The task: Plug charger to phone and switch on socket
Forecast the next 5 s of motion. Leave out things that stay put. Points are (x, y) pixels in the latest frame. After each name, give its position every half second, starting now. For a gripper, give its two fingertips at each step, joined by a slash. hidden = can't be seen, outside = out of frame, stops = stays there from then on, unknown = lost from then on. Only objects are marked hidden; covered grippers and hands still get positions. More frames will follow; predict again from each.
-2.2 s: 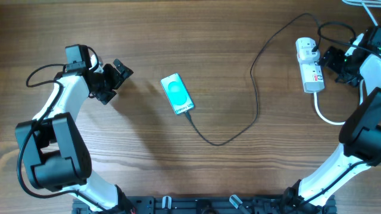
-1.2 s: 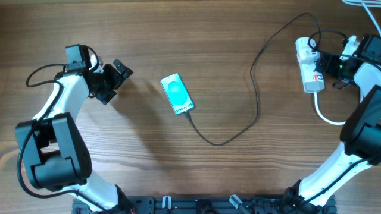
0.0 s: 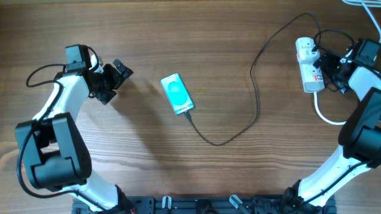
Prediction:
robot's right gripper: (317, 62)/(337, 79) (317, 63)/(339, 77) (323, 62)/(344, 78) (317, 62)/(339, 77) (319, 60)/(340, 75) (317, 63)/(337, 78) (316, 63)/(337, 78) (316, 64)/(336, 79) (305, 73)/(327, 82) (304, 71)/(331, 77) (306, 66)/(333, 72)

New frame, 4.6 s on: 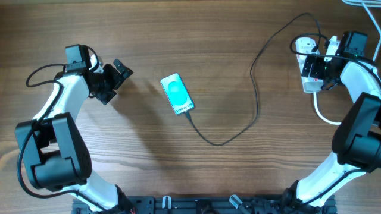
robot's left gripper: (116, 92)/(132, 73) (116, 92)/(132, 73) (116, 92)/(132, 73) (81, 94)/(106, 76) (96, 107)/(123, 103) (98, 115)/(123, 109) (101, 114)/(131, 112) stops
robot's right gripper: (305, 69)/(332, 75) (306, 66)/(333, 72) (306, 66)/(333, 72) (306, 66)/(334, 72) (306, 67)/(334, 72) (306, 67)/(334, 72) (306, 67)/(334, 72) (310, 62)/(339, 67) outside (315, 97)/(369, 95) (285, 105)/(325, 100)

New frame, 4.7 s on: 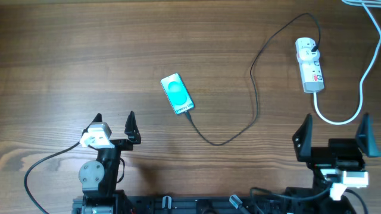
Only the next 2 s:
robot's right gripper: (311, 115)/(366, 114) (273, 111)/(307, 106) stops

